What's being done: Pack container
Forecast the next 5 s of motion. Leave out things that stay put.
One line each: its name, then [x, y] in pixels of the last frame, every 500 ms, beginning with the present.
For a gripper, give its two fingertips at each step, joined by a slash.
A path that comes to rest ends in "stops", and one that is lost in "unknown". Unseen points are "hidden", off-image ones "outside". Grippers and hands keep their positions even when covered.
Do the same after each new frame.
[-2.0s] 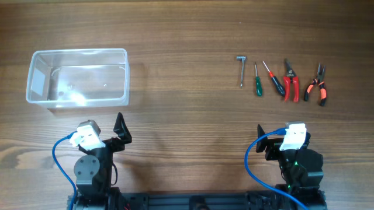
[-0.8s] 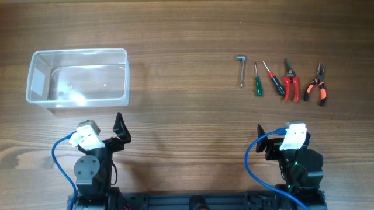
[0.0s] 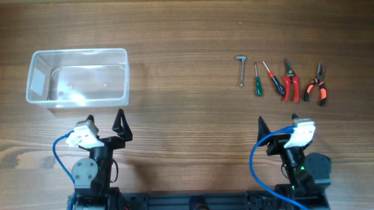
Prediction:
clear plastic container: [78, 78] [78, 78] [78, 78] [79, 78] [80, 78] [82, 78] [92, 78] [115, 77] [149, 75] [160, 73] [165, 74]
robot's left gripper: [93, 116]/[120, 110] [87, 97]/[116, 86] [74, 40]/[105, 24] [113, 58]/[138, 55] [122, 73]/[142, 72] [131, 79]/[136, 79] [133, 79]/[133, 79] [165, 82]/[165, 82] [201, 85]/[201, 85] [209, 77]/[209, 77] [212, 75]/[212, 75]
robot's right gripper: [261, 117]/[291, 114] [264, 71]/[295, 73] [274, 34]/[305, 39] [315, 50]/[339, 66] [311, 52]/[334, 69] [311, 52]/[334, 69] [312, 53]/[336, 70] [312, 53]/[336, 70] [311, 56]/[335, 73] [310, 59]/[334, 76] [309, 59]/[333, 76]

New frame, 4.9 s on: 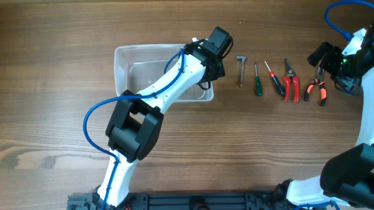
clear plastic container: [164, 73] [169, 78] [178, 78] [184, 76] [185, 76] [185, 76] [184, 76] [182, 76] [176, 77] [170, 77] [170, 77]
robot's left gripper: [211, 74]/[211, 74] [218, 76]/[218, 76] [226, 80]/[227, 80] [229, 77]/[239, 76] [229, 68]/[241, 67] [158, 45]/[178, 44] [124, 61]/[139, 59] [134, 76]/[140, 75] [127, 81]/[132, 81] [119, 81]/[132, 80] [92, 55]/[124, 49]

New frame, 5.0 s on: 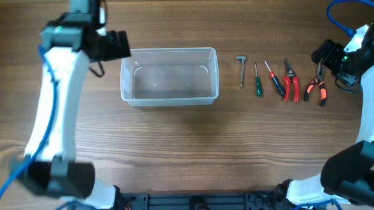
orange and black pliers: [317, 86] [317, 86] [317, 86] [318, 86] [319, 86] [330, 58] [223, 34] [207, 45] [198, 58] [190, 69] [188, 71]
robot's left gripper: [92, 55]/[124, 49] [35, 61]/[69, 46] stops
robot's right gripper: [313, 55]/[336, 71] [329, 86]/[350, 98] [320, 92]/[341, 101] [316, 94]/[331, 99] [323, 96]/[324, 96] [332, 65]/[334, 66] [225, 40]/[227, 39] [181, 61]/[181, 59] [201, 58]/[202, 56] [197, 59]/[199, 48] [220, 24]/[242, 8]

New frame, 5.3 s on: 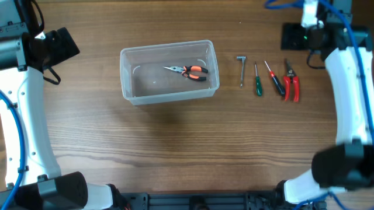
red-handled snips: [291, 81] [291, 81] [291, 81] [292, 82] [292, 82] [293, 82] [293, 82] [293, 81] [294, 79] [281, 54] [262, 20]
robot's right gripper: [284, 40]/[311, 41] [291, 77]/[309, 84] [291, 83]/[309, 86] [288, 91]/[304, 94] [288, 90]/[305, 92] [291, 84]/[309, 85] [297, 78]/[314, 77] [294, 86]/[308, 85] [298, 86]/[300, 86] [294, 83]/[296, 83] [261, 24]/[264, 24]

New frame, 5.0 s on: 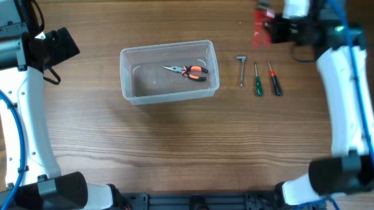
red-handled snips: [262, 20] [192, 43] [162, 68] [156, 67] [156, 70] stops
red and black screwdriver: [275, 80] [275, 80] [275, 80] [275, 80] [275, 80] [275, 80] [275, 80] [272, 81] [271, 81] [273, 78] [276, 39]
robot's right gripper: [261, 24]/[264, 24] [177, 58]/[177, 56] [169, 63]/[169, 60] [161, 63]/[161, 60] [162, 62]/[164, 54] [238, 26]/[256, 19] [283, 60]/[302, 63] [266, 85]/[277, 86] [270, 86]/[274, 86] [271, 86]/[273, 86] [272, 44]/[275, 44]

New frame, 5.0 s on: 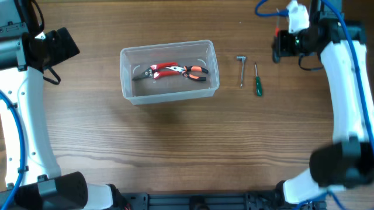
red and black screwdriver: [276, 39] hidden hidden hidden [154, 85] stops
green screwdriver: [258, 80] [258, 80] [258, 80] [258, 80] [258, 80] [258, 80] [258, 80] [258, 80] [258, 80] [250, 55] [230, 2]
robot's right gripper: [272, 44]/[275, 44] [177, 69]/[178, 65] [166, 81]/[166, 78] [161, 76]/[161, 66] [180, 43]/[190, 23] [257, 41]/[280, 39] [249, 74]/[264, 75] [251, 88]/[263, 89] [257, 88]/[259, 88] [259, 64]/[261, 64] [187, 40]/[189, 36]

